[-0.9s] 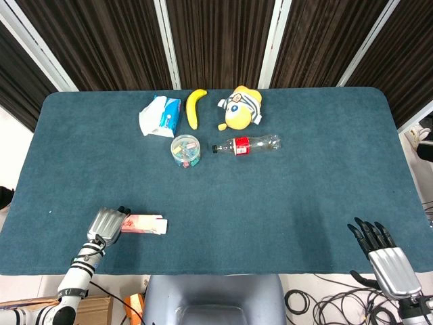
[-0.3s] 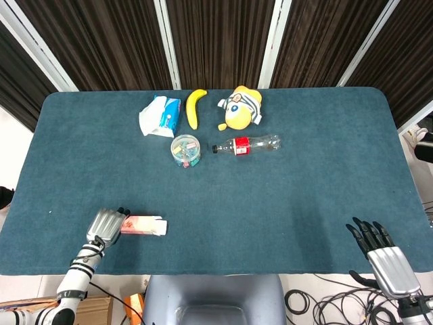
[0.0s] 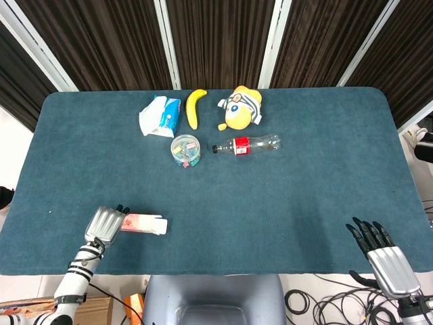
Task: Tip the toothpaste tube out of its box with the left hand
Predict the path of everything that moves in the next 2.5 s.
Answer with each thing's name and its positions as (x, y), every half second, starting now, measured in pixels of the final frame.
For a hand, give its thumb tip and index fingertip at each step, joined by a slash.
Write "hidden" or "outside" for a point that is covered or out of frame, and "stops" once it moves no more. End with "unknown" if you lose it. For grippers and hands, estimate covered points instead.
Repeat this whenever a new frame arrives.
red Colgate toothpaste box: (131, 222) (112, 208) (103, 202) (88, 171) (113, 198) (121, 219)
left robot hand: (114, 227)/(128, 211) (99, 212)/(117, 199) (84, 203)/(110, 192) (71, 177)/(98, 166) (95, 201)/(112, 188) (105, 223)/(121, 198)

